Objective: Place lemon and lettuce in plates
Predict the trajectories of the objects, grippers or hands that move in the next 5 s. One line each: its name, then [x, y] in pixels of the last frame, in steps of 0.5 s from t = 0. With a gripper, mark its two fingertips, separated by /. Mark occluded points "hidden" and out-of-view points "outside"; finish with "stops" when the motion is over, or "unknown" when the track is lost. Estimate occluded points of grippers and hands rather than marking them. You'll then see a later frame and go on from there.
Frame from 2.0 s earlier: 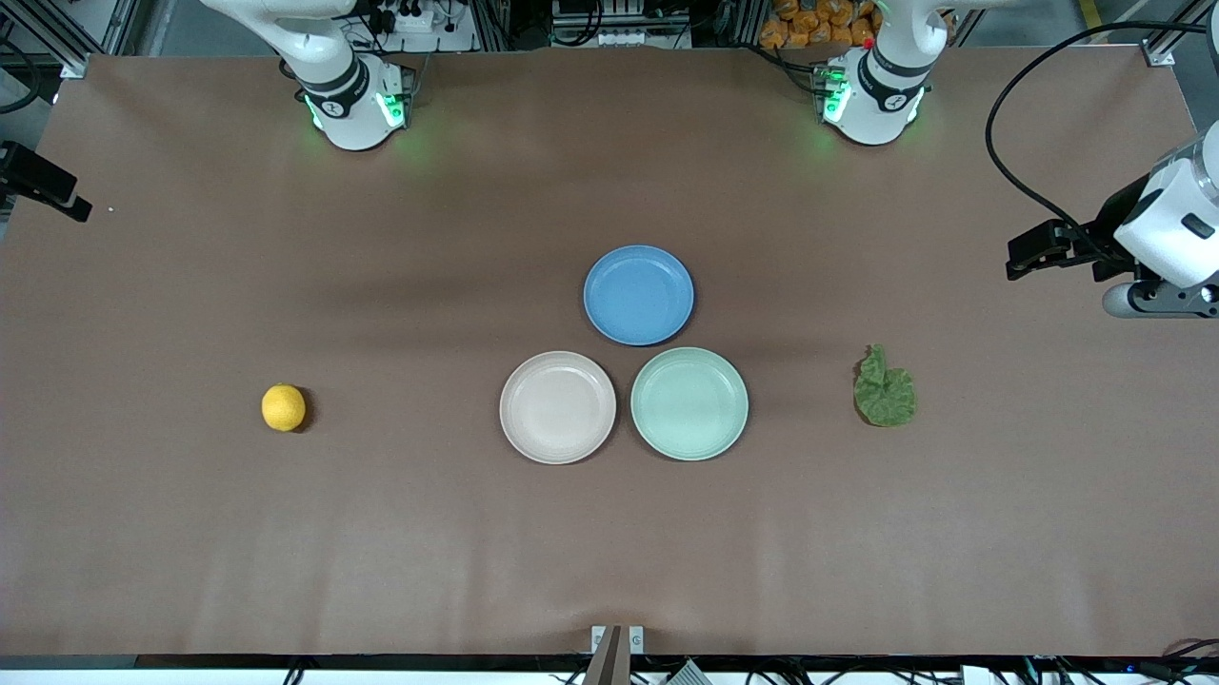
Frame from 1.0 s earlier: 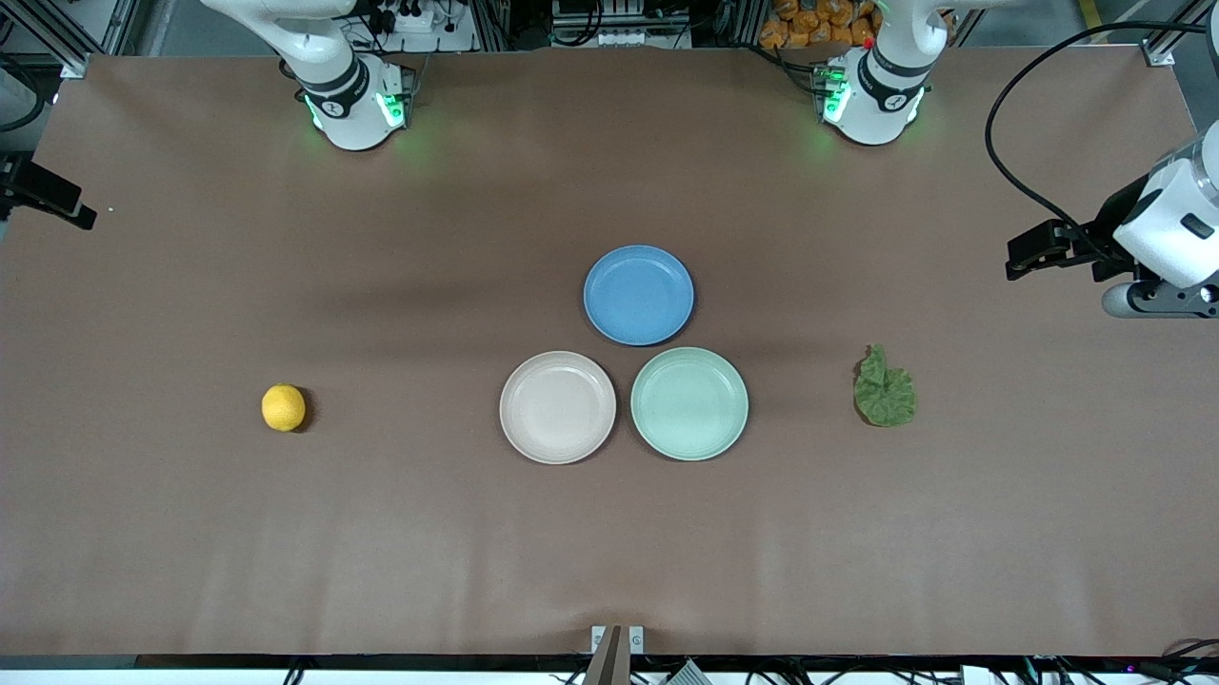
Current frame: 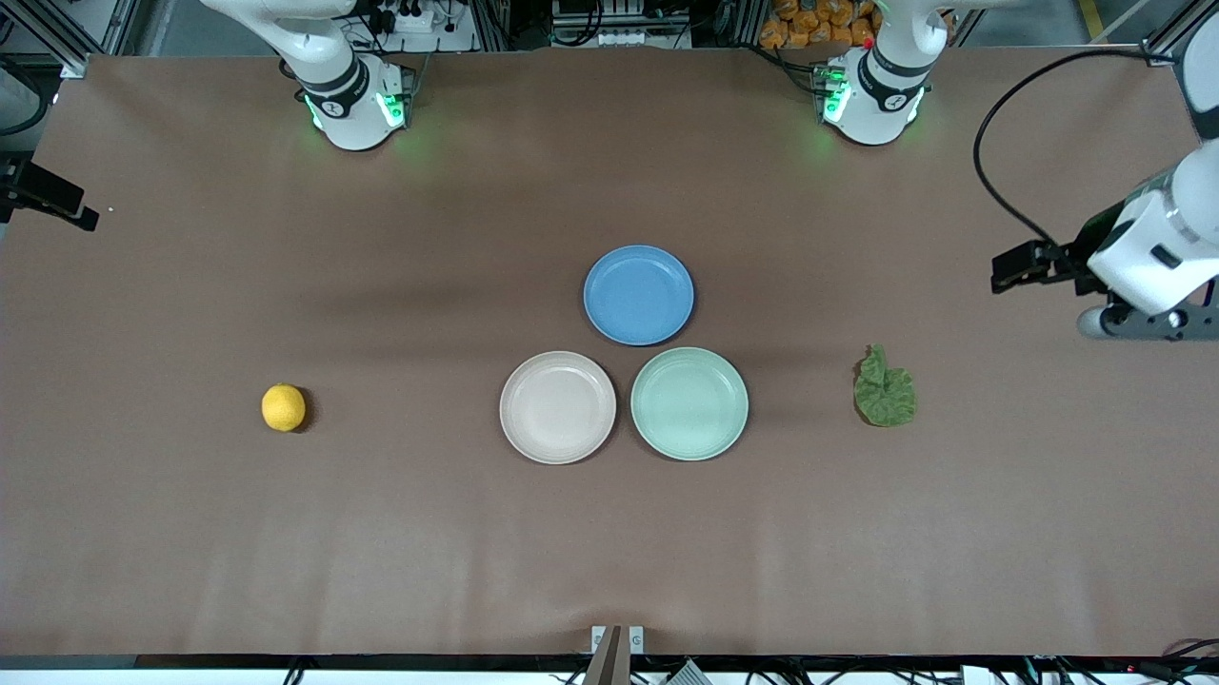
green lettuce leaf: [884, 390] [884, 390] [884, 390] [884, 390] [884, 390] [884, 390] [886, 390] [894, 394] [895, 401] [861, 407] [788, 401]
robot's left gripper: [996, 288]/[1072, 289] [964, 353]/[1033, 354] [926, 393]/[987, 391] [888, 416]/[942, 414] [864, 421]/[914, 419] [856, 413]/[905, 413] [876, 416]/[901, 418] [894, 419]/[899, 420] [907, 426]/[912, 427] [865, 432]/[870, 432] [785, 424]/[791, 423]
robot's right gripper: [15, 216]/[94, 223] [16, 215]/[94, 225] [19, 217]/[96, 226] [42, 255]/[116, 263] [127, 305]/[191, 308] [177, 352]/[234, 355] [214, 393]/[267, 394] [239, 407]/[289, 407] [251, 408]/[300, 408] [257, 409]/[304, 408] [268, 414]/[304, 414]

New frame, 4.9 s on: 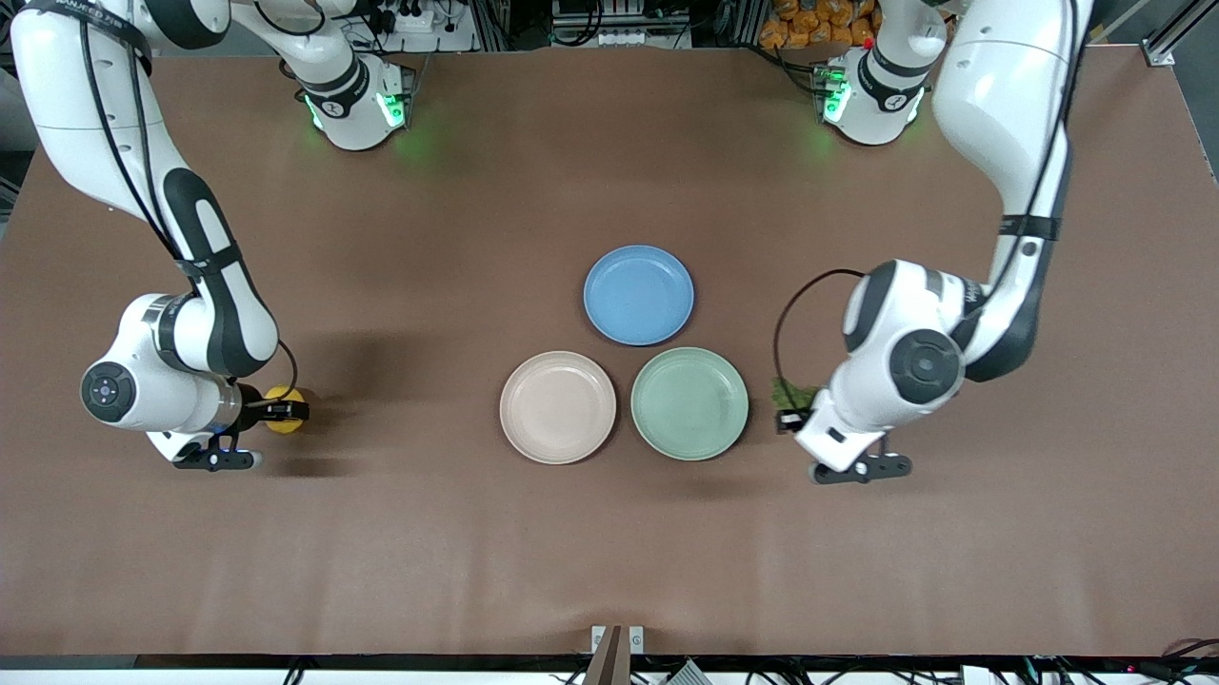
yellow lemon: [284, 409] [302, 411] [368, 415] [422, 413] [468, 406] [501, 402] [532, 398] [562, 394] stops
green lettuce leaf: [802, 403] [736, 392] [696, 395] [687, 397] [684, 398] [681, 400] stops
robot's left gripper: [802, 427]/[808, 427] [734, 407]/[739, 407] [695, 409]/[701, 409] [682, 414]/[687, 414] [672, 418]/[698, 418] [660, 420]/[711, 419] [682, 427]/[735, 424] [750, 444]/[805, 445] [814, 450]/[870, 450] [853, 455]/[909, 453] [874, 454]/[931, 451]
robot's right gripper: [268, 414]/[304, 414] [281, 416]/[317, 417] [352, 418]/[388, 425] [403, 417]/[438, 429] [451, 404]/[485, 421] [502, 386]/[533, 408] [533, 386]/[561, 409] [518, 390]/[556, 421] [416, 431]/[462, 454] [317, 453]/[369, 473] [288, 427]/[341, 443]

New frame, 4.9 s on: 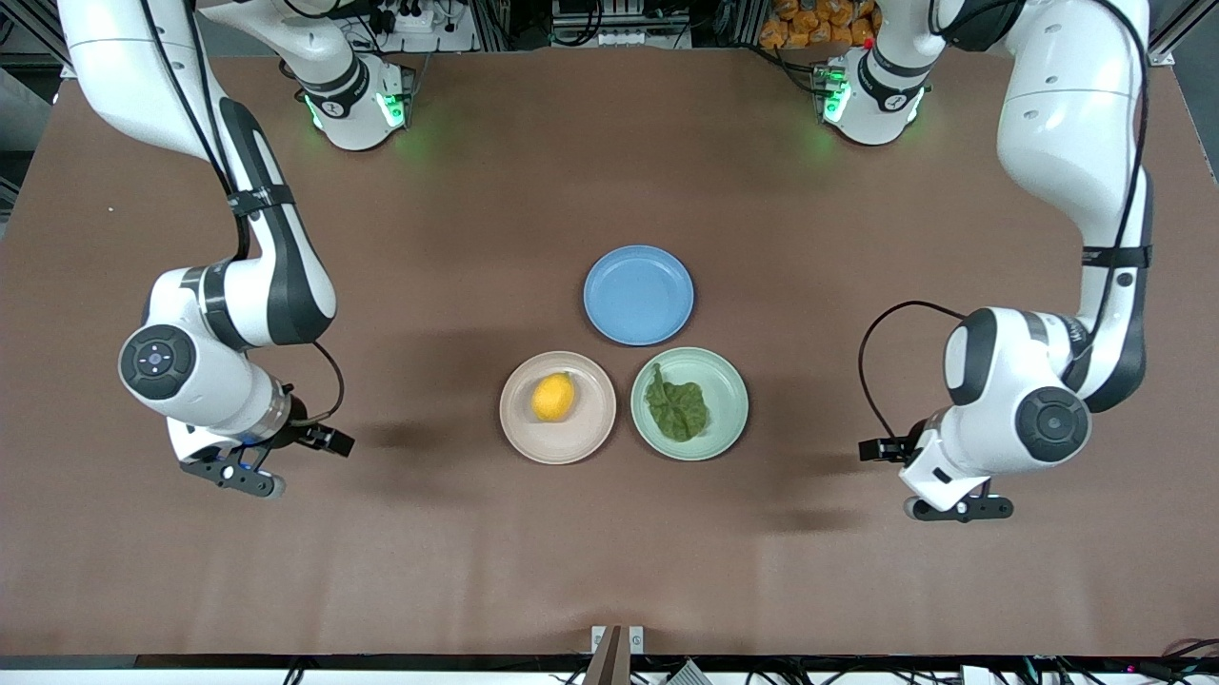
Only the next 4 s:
robot's left gripper: [868, 455]/[925, 452] [892, 443]/[952, 444] [955, 417]/[1024, 420] [994, 342]/[1070, 346] [1017, 283]/[1098, 287] [1025, 266]/[1107, 269] [1027, 267]/[1108, 269] [1023, 275]/[1103, 276] [1022, 280]/[1101, 281]
robot's right gripper: [289, 433]/[342, 450] [271, 412]/[323, 424] [265, 378]/[316, 387] [258, 353]/[310, 362] [231, 344]/[284, 350] [219, 335]/[275, 342] [196, 330]/[255, 337] [158, 312]/[222, 320] [79, 255]/[150, 264]

